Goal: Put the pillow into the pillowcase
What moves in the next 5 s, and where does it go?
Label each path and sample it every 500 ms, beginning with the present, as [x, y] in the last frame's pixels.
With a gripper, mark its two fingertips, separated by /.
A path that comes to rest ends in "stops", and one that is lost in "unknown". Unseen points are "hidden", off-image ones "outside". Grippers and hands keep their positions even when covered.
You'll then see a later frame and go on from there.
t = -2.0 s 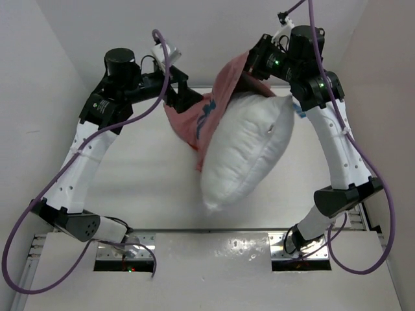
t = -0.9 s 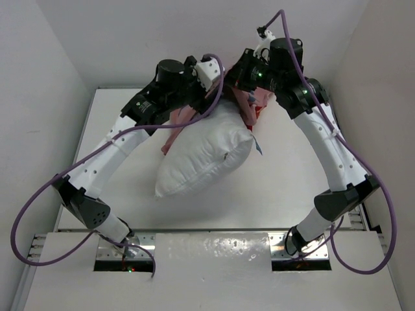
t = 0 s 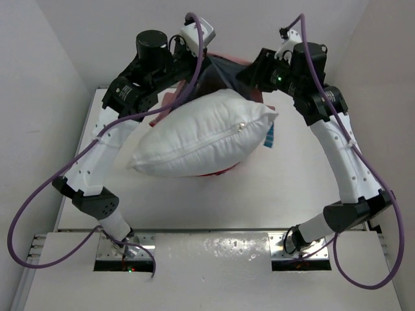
white pillow: [205, 128] [205, 132] [207, 134] [200, 122] [196, 117] [197, 119] [180, 115] [171, 112] [176, 115] [190, 110] [203, 101]
red printed pillowcase: [210, 111] [206, 110] [204, 109] [219, 106] [214, 104] [206, 106] [194, 101] [189, 97] [191, 100] [199, 106] [209, 117]
robot's left gripper: [207, 58]/[207, 58] [196, 51]/[196, 51] [195, 53]/[195, 53] [176, 41]/[176, 41] [166, 43]/[166, 43] [159, 41]/[159, 41] [149, 47]/[149, 47] [138, 33]/[138, 33] [137, 36]/[137, 36] [144, 54]/[145, 55] [140, 90]/[159, 102]
robot's right gripper: [239, 74]/[249, 76] [244, 111]/[258, 110] [251, 117]/[251, 117] [272, 80]/[272, 80] [263, 72]/[263, 72] [261, 69]/[261, 69] [248, 65]/[248, 65] [264, 54]/[265, 54] [254, 43]/[254, 43] [264, 37]/[264, 37] [265, 30]/[265, 30]

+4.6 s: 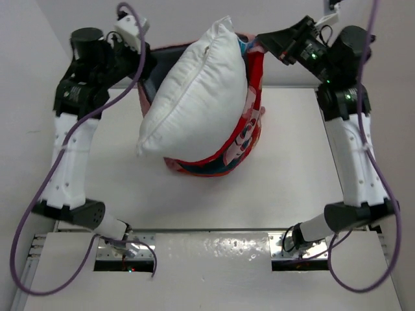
white pillow: [198, 105] [204, 100] [209, 96] [208, 95] [205, 79] [204, 62] [214, 79] [208, 43] [206, 66] [203, 91] [200, 98]
red printed pillowcase: [205, 110] [211, 120] [216, 129] [215, 127] [205, 109] [197, 88] [213, 107] [211, 68] [207, 94] [199, 123] [195, 126]
robot's left gripper: [147, 56]/[153, 60] [134, 88]/[154, 101] [149, 121]/[159, 141] [166, 131]/[170, 138] [135, 73]/[135, 73] outside [101, 13]/[101, 13] outside [89, 23]/[89, 23] [94, 42]/[94, 42] [96, 62]/[96, 62]
robot's right gripper: [260, 35]/[260, 35] [265, 30]/[265, 30] [263, 30]/[263, 30] [262, 32]/[262, 32] [279, 30]/[279, 30] [333, 7]/[333, 7] [314, 1]/[314, 1] [345, 6]/[345, 6] [308, 41]/[308, 41] [304, 59]/[304, 59] [296, 76]/[296, 76]

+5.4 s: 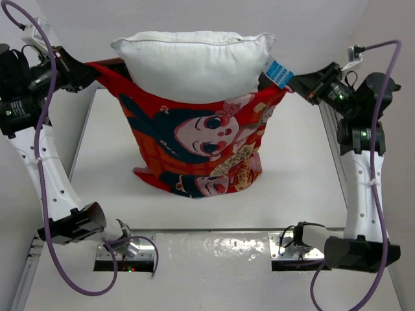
white pillow: [196, 102] [181, 96] [181, 97] [189, 103] [195, 103] [152, 89] [80, 98] [124, 100] [143, 100] [150, 112] [160, 117]
red printed pillowcase: [193, 130] [182, 128] [183, 129] [189, 131] [195, 130] [149, 117] [69, 117] [108, 113] [123, 110] [134, 120] [146, 128]
robot's left gripper: [96, 69]/[96, 69] [84, 71]/[84, 71] [85, 73]/[85, 73] [95, 72]/[95, 72] [101, 74]/[101, 74] [35, 3]/[35, 3] [42, 7]/[42, 7] [87, 9]/[87, 9] [91, 6]/[91, 6] [123, 29]/[123, 29] [160, 39]/[160, 39]
robot's right gripper: [288, 77]/[288, 77] [266, 64]/[266, 64] [264, 66]/[264, 66] [281, 85]/[281, 85] [288, 90]/[288, 90] [337, 34]/[337, 34] [359, 38]/[359, 38] [333, 50]/[333, 52] [342, 14]/[344, 22] [237, 60]/[252, 69] [197, 80]/[213, 65]

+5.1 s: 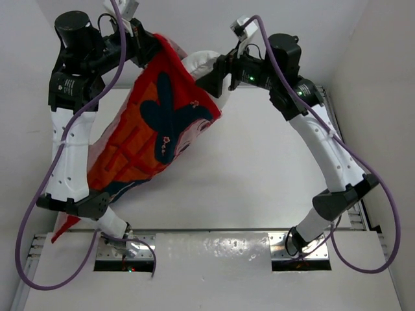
white pillow: [162, 118] [159, 122] [161, 123] [166, 119] [177, 110] [191, 104] [199, 104] [192, 106] [181, 108] [172, 109] [186, 111]
red printed pillowcase: [148, 130] [145, 135] [149, 134] [153, 126] [163, 115] [178, 108] [192, 113] [189, 122] [176, 126] [162, 121] [173, 123]
robot's left gripper: [163, 40]/[163, 40] [172, 47]/[172, 47] [175, 48]/[175, 48] [194, 37]/[194, 37] [192, 6]/[192, 6] [168, 2]/[168, 2] outside outside outside outside [179, 1]/[179, 1]
robot's right gripper: [196, 80]/[212, 65] [227, 68]/[247, 61] [196, 72]/[211, 66] [190, 76]/[190, 76] [162, 73]/[162, 73] [181, 77]/[203, 63] [286, 46]/[311, 52] [259, 90]/[269, 93] [192, 132]/[198, 125] [178, 136]/[187, 130] [205, 145]/[218, 131]

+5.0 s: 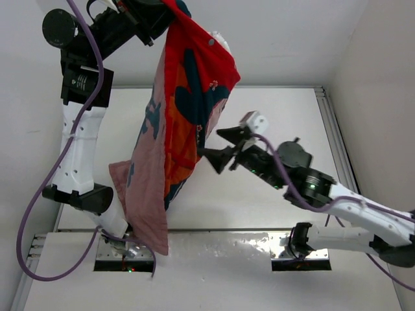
white pillow: [185, 111] [189, 111] [217, 85] [215, 91] [179, 119] [172, 118] [174, 115] [173, 111] [177, 99] [191, 89] [190, 89]
red printed pillowcase: [172, 123] [175, 121] [198, 90] [200, 85] [181, 101] [175, 97] [173, 94] [172, 90] [174, 91] [188, 107] [189, 112]
robot's left gripper: [179, 0]/[179, 0] [188, 6]/[188, 6] [188, 10]/[188, 10] [149, 16]/[149, 16] [144, 15]/[144, 15] [134, 10]/[134, 10] [133, 9]/[133, 9] [128, 7]/[128, 7] [112, 2]/[112, 2] outside outside
robot's right gripper: [200, 146]/[215, 131] [160, 152]/[160, 151] [158, 89]/[162, 88] [198, 156]/[211, 128] [218, 161]/[233, 146] [211, 180]/[225, 163] [195, 175]/[212, 157] [190, 170]/[207, 152] [210, 134]/[211, 134] [263, 65]/[264, 65] [236, 45]/[236, 45]

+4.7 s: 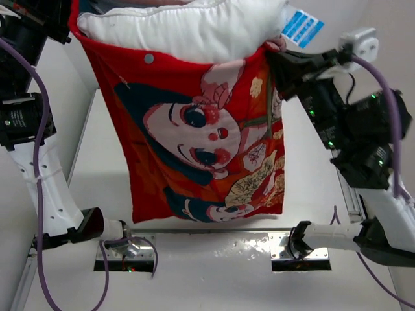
white pillow: [198, 91] [184, 88] [211, 77] [204, 88] [225, 63] [221, 90] [220, 83] [220, 76] [215, 94] [208, 101] [191, 98]
red printed pillowcase: [198, 120] [183, 107] [211, 95] [202, 108] [219, 78] [214, 108] [212, 99] [210, 90] [206, 114] [196, 116] [182, 112]
robot's left gripper: outside [101, 0]/[101, 0] outside [103, 6]/[103, 6] outside [107, 11]/[107, 11] outside outside [64, 4]/[64, 4] [90, 32]/[90, 32] [86, 31]/[86, 31]
robot's right gripper: [268, 45]/[269, 45] [237, 42]/[237, 42] [288, 43]/[288, 43] [279, 32]/[279, 32] [314, 40]/[314, 40] [310, 44]/[310, 44] [324, 39]/[325, 39] [332, 51]/[332, 51] [327, 57]/[327, 57] [307, 82]/[307, 82] [274, 92]/[278, 91]

